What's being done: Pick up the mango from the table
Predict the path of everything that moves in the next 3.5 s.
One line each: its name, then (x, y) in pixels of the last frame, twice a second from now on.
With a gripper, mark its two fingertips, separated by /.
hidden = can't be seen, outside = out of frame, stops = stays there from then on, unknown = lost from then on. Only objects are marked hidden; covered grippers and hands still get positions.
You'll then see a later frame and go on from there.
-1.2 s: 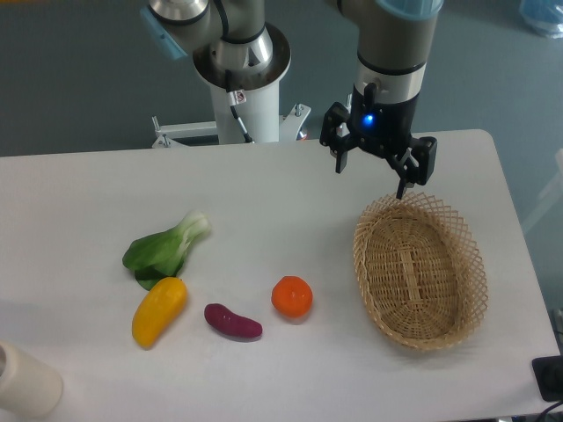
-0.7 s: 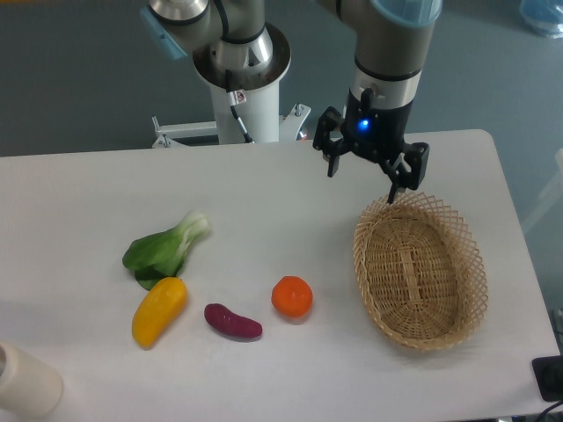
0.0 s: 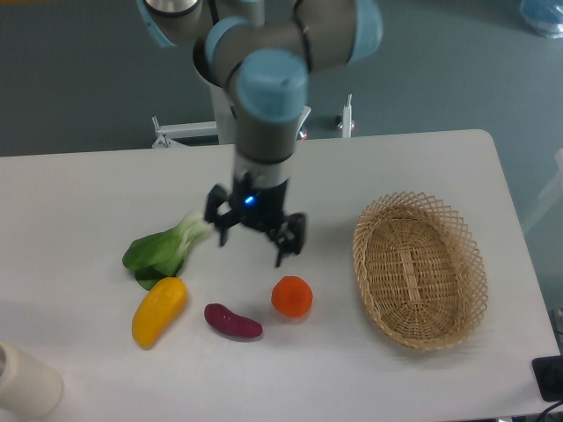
yellow mango: (159, 311) (159, 311) (159, 311) (159, 311) (157, 312) (169, 307) (230, 289) (290, 271)
gripper: (279, 261)/(227, 242) (205, 299)/(159, 280) (180, 306)/(140, 285) (181, 311)/(142, 291) (174, 309)/(149, 296) (172, 309)/(149, 297) (245, 291)/(217, 280) (322, 261)/(292, 248)

